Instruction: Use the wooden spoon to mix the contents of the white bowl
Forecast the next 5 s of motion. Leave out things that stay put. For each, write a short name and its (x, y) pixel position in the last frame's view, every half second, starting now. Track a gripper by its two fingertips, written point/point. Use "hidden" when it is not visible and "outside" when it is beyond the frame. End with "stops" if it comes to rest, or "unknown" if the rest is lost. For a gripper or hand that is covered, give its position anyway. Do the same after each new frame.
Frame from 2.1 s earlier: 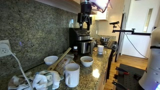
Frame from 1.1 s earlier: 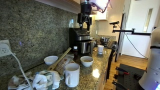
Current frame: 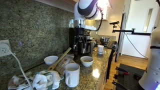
gripper: (83, 48)/(76, 49) (81, 51)/(73, 52) (77, 50)/(69, 51) (75, 49)/(67, 50) (75, 49)/(67, 50) (74, 49)/(66, 50) (74, 49)/(66, 50) (74, 49)/(66, 50) (74, 49)/(66, 50) (73, 50)/(65, 51) (70, 50)/(62, 51)

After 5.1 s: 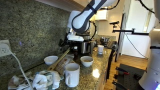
wooden spoon: (58, 61) (58, 61) (58, 61) (58, 61) (58, 61) (58, 61) (59, 61) (64, 61) (68, 61) (66, 61) (66, 60)
clear zip bag with food packet: (64, 64) (64, 64) (64, 64) (64, 64) (64, 64) (64, 64) (65, 64) (71, 62) (76, 60) stops
white and teal dish towel: (36, 81) (36, 81) (36, 81) (36, 81) (36, 81) (36, 81) (37, 81) (39, 82) stops
gripper: (70, 50)/(61, 50) (70, 51)/(61, 51) (70, 51)/(62, 51) (72, 50)/(64, 51) (72, 51)/(64, 52) (72, 52)/(64, 53) (69, 53)/(65, 53) (66, 52)/(64, 52) (64, 53)/(63, 53) (63, 53)/(62, 53) (61, 51)/(61, 51)

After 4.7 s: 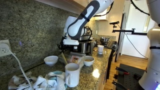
wooden spoon: (66, 61) (65, 60) (65, 58) (67, 57) (69, 56) (72, 55) (75, 54) (76, 54) (77, 54) (79, 51) (82, 47)
gripper: (62, 53)/(61, 53) (62, 50)/(61, 50) (62, 47)/(61, 47) (62, 45)/(61, 45) (64, 44)/(63, 44) (65, 43)/(65, 43) (68, 43)/(67, 43) (70, 43)/(69, 43) (70, 43)/(69, 43) (73, 40)/(73, 40) (76, 36)/(75, 37)

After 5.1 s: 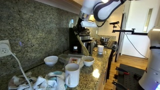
wooden spoon: (83, 46) (89, 47) (90, 49) (90, 49) (89, 49) (88, 49) (89, 49) (89, 50) (89, 51) stops
gripper: (77, 35)/(76, 35) (84, 36)/(83, 36) (86, 38)/(85, 38) (86, 37)/(85, 37) (85, 35)/(85, 35) (85, 35)/(85, 35) (86, 35)/(86, 36) (86, 37)/(85, 38) (86, 38)/(86, 38) stops

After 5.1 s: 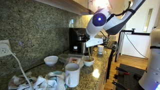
wooden spoon: (89, 51) (87, 52) (87, 52) (87, 52) (87, 52) (86, 52) (86, 52) (87, 52) (88, 52) (86, 52) (88, 52)

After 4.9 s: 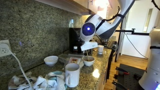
wooden spoon: (87, 52) (89, 52) (88, 52) (89, 52) (89, 52) (87, 50) (83, 47) (79, 46) (75, 46) (72, 48) (70, 53)
clear zip bag with food packet: (75, 62) (75, 62) (75, 62) (75, 62) (75, 62) (75, 62) (75, 62) (75, 62) (74, 62) (71, 61) (69, 63)
gripper: (84, 41)/(83, 41) (85, 42)/(84, 42) (85, 42)/(84, 42) (85, 41)/(85, 42) (85, 41)/(85, 42) (84, 39)/(83, 39) (82, 34)/(81, 35) (79, 33)/(78, 33) (76, 35)/(75, 35) (73, 42)/(72, 42) (73, 49)/(71, 49)

